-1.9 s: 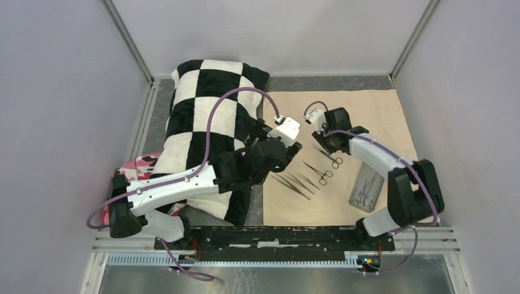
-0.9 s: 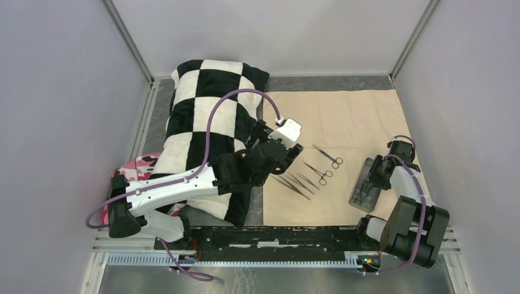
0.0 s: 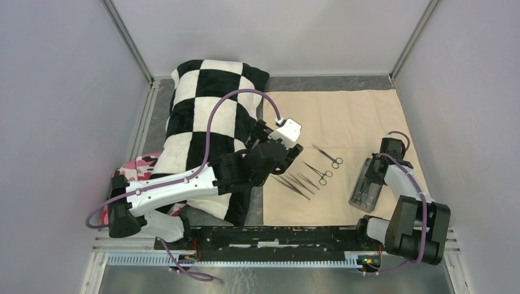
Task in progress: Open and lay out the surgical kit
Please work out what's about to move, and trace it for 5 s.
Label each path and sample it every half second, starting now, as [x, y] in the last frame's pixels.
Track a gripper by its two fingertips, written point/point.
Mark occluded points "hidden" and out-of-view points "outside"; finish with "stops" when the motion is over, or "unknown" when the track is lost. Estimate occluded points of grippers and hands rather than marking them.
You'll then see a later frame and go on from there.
long ring-handled forceps: [366, 189] [372, 181] [376, 174] [370, 181] [363, 189] [363, 189] [363, 189] [364, 189] [366, 186] [370, 177] [358, 151]
robot's right gripper: [370, 179]/[370, 180] [375, 176]/[375, 176] [378, 166]/[378, 166] [376, 157]/[376, 157] [371, 165]/[377, 166] [366, 175]/[372, 176] [363, 182]/[367, 183] [362, 185]/[367, 186] [366, 185]/[366, 185] [371, 177]/[371, 177] [360, 149]/[360, 149]

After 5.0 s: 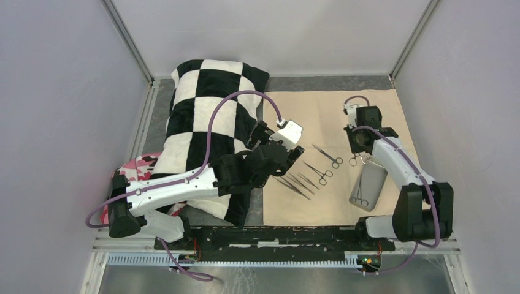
long ring-handled forceps: [357, 149] [342, 144] [337, 141] stops
short ring-handled forceps: [360, 192] [360, 192] [360, 192] [360, 192] [360, 192] [360, 192] [361, 192] [362, 191] [365, 189] [369, 187] [369, 186]
robot's right gripper: [356, 147]/[356, 147] [341, 143]/[341, 143] [337, 140]/[337, 140] [336, 140]/[336, 139] [339, 132]/[346, 128] [366, 168]/[374, 170] [358, 190]/[364, 192] [362, 189]/[362, 189] [371, 178]/[371, 178] [367, 179]/[380, 186] [367, 182]/[370, 183]

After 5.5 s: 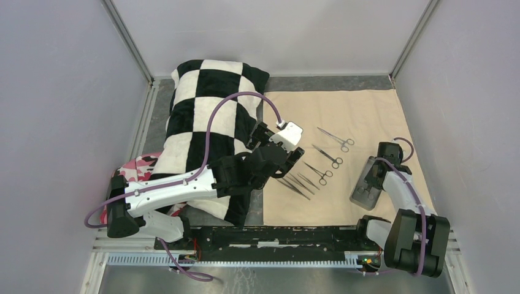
short ring-handled forceps: [368, 186] [369, 185] [369, 185] [371, 184] [371, 183] [371, 183] [371, 183] [371, 183] [371, 183] [373, 180] [380, 169]
robot's right gripper: [371, 184]/[371, 184] [371, 187]/[371, 187] [364, 191]/[370, 194] [368, 187]/[368, 187] [369, 185]/[369, 185] [374, 178]/[374, 178] [368, 176]/[370, 177] [369, 178]/[372, 179] [370, 178]/[370, 178] [372, 179]/[372, 179] [376, 170]/[376, 170]

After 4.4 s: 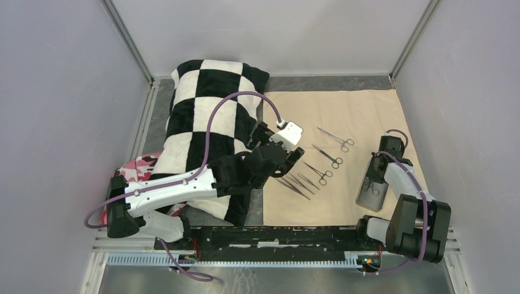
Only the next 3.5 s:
short ring-handled forceps: [372, 182] [379, 171] [370, 145] [355, 131] [351, 129] stops
robot's left gripper: [266, 134]/[290, 150] [266, 134]/[290, 150] [267, 135]/[290, 150] [266, 134]/[289, 150] [265, 133]/[288, 148] [263, 132]/[286, 147] [238, 120]/[264, 134] [178, 116]/[195, 127]
robot's right gripper: [372, 179]/[372, 179] [375, 172]/[375, 172] [369, 137]/[369, 137] [355, 124]/[355, 124] [349, 127]/[349, 127] [332, 111]/[351, 96] [349, 133]/[377, 122] [415, 135]/[455, 131]

